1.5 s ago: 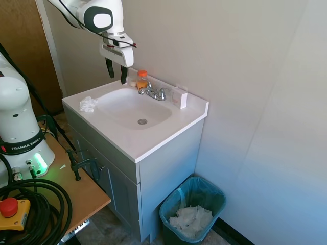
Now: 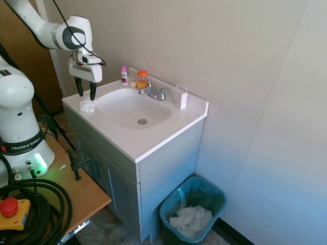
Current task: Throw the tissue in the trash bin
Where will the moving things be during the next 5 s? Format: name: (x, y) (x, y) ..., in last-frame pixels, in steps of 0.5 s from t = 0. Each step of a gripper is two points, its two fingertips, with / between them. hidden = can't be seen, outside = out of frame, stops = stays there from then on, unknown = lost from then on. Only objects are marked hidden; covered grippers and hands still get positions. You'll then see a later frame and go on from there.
crumpled white tissue: (88, 105) (88, 105) (88, 105) (88, 104) (103, 87) (147, 92) (195, 101) (197, 122) (199, 146) (189, 186) (182, 216)
robot gripper with black fingers: (81, 96)/(92, 101) (85, 98)/(93, 103) (88, 100)/(94, 106) (91, 103)/(93, 106) (105, 86)/(106, 88) (148, 91)/(149, 93) (195, 99)/(196, 101) (198, 121)/(199, 123) (201, 139)/(202, 142) (202, 135)/(202, 143) (202, 132)/(201, 143)

